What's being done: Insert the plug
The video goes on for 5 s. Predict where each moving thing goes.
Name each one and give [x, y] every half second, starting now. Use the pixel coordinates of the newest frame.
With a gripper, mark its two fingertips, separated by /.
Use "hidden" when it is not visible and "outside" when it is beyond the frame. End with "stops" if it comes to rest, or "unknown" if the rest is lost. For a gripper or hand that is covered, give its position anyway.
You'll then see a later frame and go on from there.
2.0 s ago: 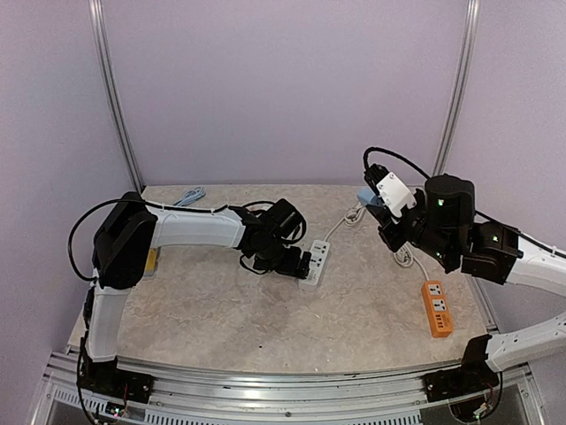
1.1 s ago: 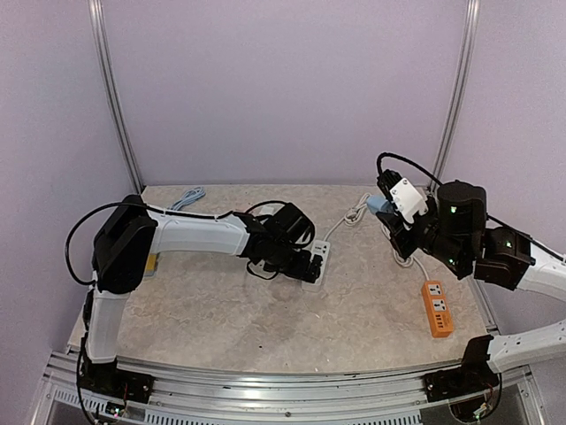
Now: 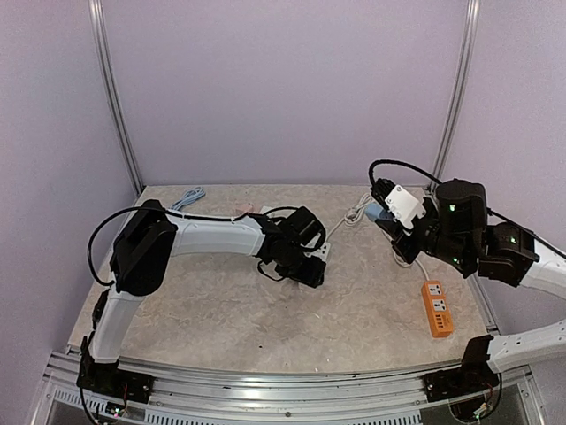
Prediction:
blue plug adapter: [377, 212] [364, 230] hidden hidden hidden hidden hidden hidden hidden [311, 296] [310, 296]
white power strip: [316, 266] [311, 274] [312, 296] [305, 300] stops
robot's left gripper: [302, 276]/[321, 283] [293, 287]/[307, 293] [292, 305]/[303, 316] [267, 304]/[292, 328] [223, 295]/[255, 312] [211, 287]/[244, 295] [207, 285]/[240, 290] [206, 284]/[239, 288] [207, 283]/[239, 286] [201, 285]/[233, 287] [198, 285]/[230, 285]
robot's right gripper: [379, 220]/[386, 212] [371, 236]/[375, 226] [361, 267]/[359, 256] [348, 269]/[345, 259] [331, 280]/[326, 271] [320, 293]/[314, 285] [322, 294]/[316, 287] [320, 297]/[314, 289] [319, 297]/[313, 291] stops

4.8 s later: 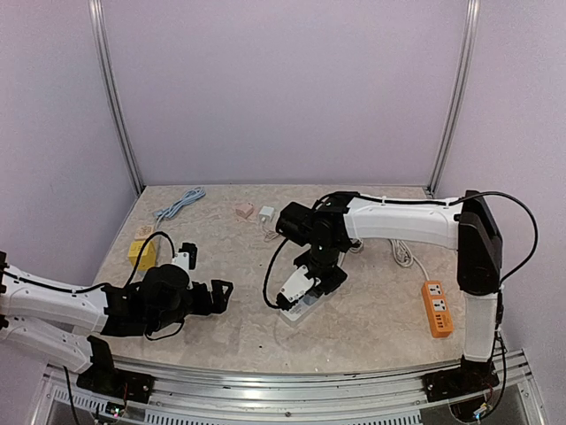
robot's left gripper: [199, 284]/[231, 285] [193, 286]/[225, 285] [190, 281]/[222, 279] [189, 279]/[221, 278] [188, 279]/[220, 277] [187, 276]/[219, 274] [188, 276]/[219, 275] [190, 267]/[223, 265] [213, 223]/[246, 216] [220, 212]/[248, 203] [222, 216]/[248, 207]
robot's right gripper: [318, 300]/[312, 293] [314, 304]/[307, 298] [315, 303]/[309, 296] [316, 302]/[310, 295] [313, 301]/[308, 294] [311, 301]/[307, 294] [319, 303]/[310, 287] [327, 283]/[318, 246] [353, 224]/[380, 191] [362, 230]/[393, 204] [359, 234]/[390, 210]

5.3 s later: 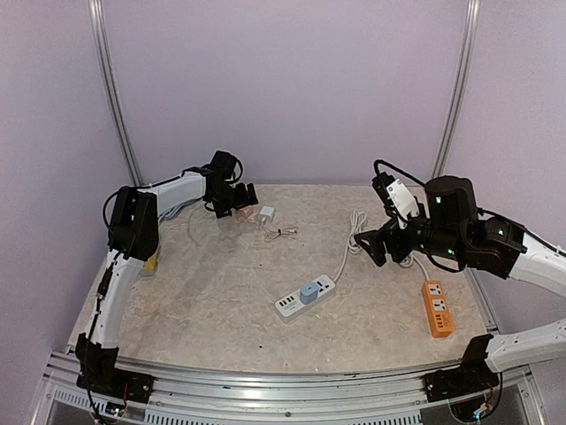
pink charger: [245, 212] [248, 212] [249, 211] [249, 211] [250, 211] [255, 211] [268, 215] [291, 223] [307, 230] stops
white charger: [266, 213] [266, 213] [266, 213] [266, 213] [266, 214] [268, 214] [279, 218] [302, 228] [318, 236] stops
thin bundled charging cable: [280, 233] [280, 233] [280, 233] [280, 233] [281, 233] [282, 233] [293, 238] [315, 249] [326, 257] stops
robot's left gripper: [231, 213]/[256, 203] [240, 214]/[263, 204] [235, 211]/[259, 200] [234, 210]/[255, 195] [240, 208]/[259, 191] [249, 210]/[266, 192] [262, 213]/[278, 196] [287, 223]/[305, 206] [302, 229]/[319, 213] [282, 230]/[302, 215] [274, 275]/[301, 275]
robot's right gripper: [356, 238]/[386, 213] [353, 235]/[384, 210] [347, 237]/[378, 211] [344, 238]/[374, 211] [343, 238]/[375, 212] [343, 237]/[374, 210] [343, 236]/[374, 209] [355, 226]/[388, 201] [368, 231]/[405, 214] [369, 216]/[405, 212] [345, 222]/[374, 219]

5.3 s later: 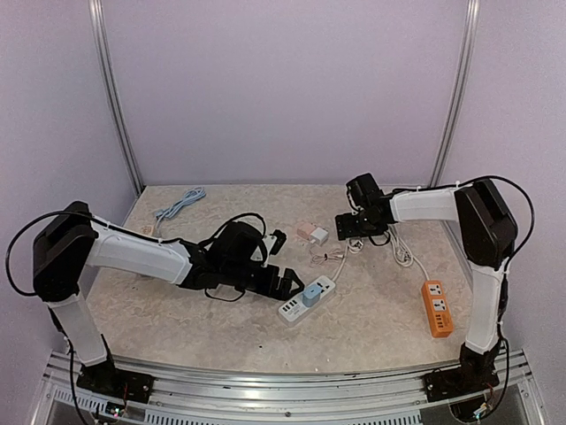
blue plug adapter: [311, 296] [310, 298] [309, 301] [301, 305] [298, 310] [286, 310] [274, 310] stops
white power strip: [307, 300] [306, 302] [305, 305] [295, 310] [292, 315] [281, 316] [270, 316] [269, 321] stops
thin bundled charging cable: [326, 257] [326, 257] [326, 257] [312, 263] [304, 262] stops
robot's left gripper: [275, 281]/[303, 288] [280, 286]/[309, 299] [277, 289]/[307, 302] [263, 286]/[294, 297] [248, 282]/[281, 291] [244, 280]/[278, 287] [211, 273]/[248, 272] [205, 276]/[242, 273] [206, 277]/[243, 274] [222, 285]/[261, 289] [250, 311]/[289, 326]
robot's right gripper: [340, 232]/[366, 229] [346, 236]/[361, 235] [348, 229]/[356, 228] [322, 211]/[331, 208] [318, 215]/[327, 212] [298, 219]/[308, 214] [255, 221]/[264, 215] [255, 231]/[263, 226] [249, 233]/[267, 221] [255, 188]/[282, 171] [306, 179]/[338, 162]

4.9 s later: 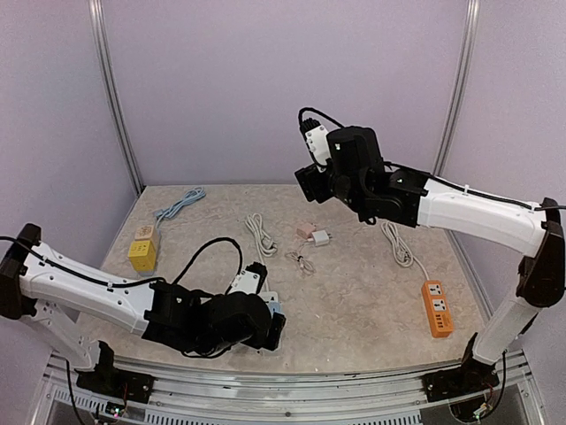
white power strip: [270, 322] [270, 322] [271, 324] [270, 321] [262, 316] [253, 310] [248, 296] [240, 277] [217, 263] [198, 258] [192, 256]
robot's left gripper: [244, 307]/[284, 320] [249, 318]/[288, 329] [252, 321]/[286, 329] [252, 317]/[281, 322] [249, 315]/[274, 317] [243, 306]/[264, 307] [240, 292]/[259, 292] [233, 271]/[251, 270] [205, 260]/[222, 259] [191, 257]/[209, 256] [181, 256]/[206, 254]
robot's right gripper: [301, 173]/[333, 156] [322, 167]/[356, 152] [323, 169]/[357, 154] [347, 178]/[381, 163] [361, 178]/[396, 164] [361, 183]/[397, 168] [359, 188]/[400, 171] [365, 196]/[406, 179] stops

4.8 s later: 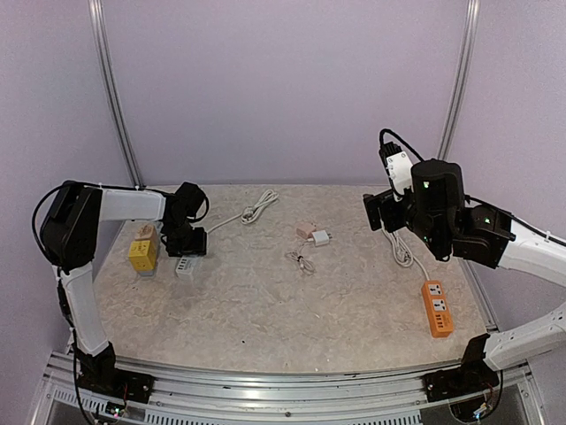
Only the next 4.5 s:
robot's left gripper: [184, 255]/[203, 254] [180, 247]/[211, 245] [203, 187]/[235, 187] [252, 213]/[274, 217] [258, 216]/[280, 216] [233, 201]/[256, 194] [246, 185]/[270, 180] [257, 201]/[280, 197] [246, 210]/[268, 201] [227, 202]/[249, 189]
robot's right gripper: [366, 196]/[407, 180] [363, 199]/[403, 182] [361, 201]/[401, 183] [381, 193]/[423, 180] [385, 196]/[426, 184] stops

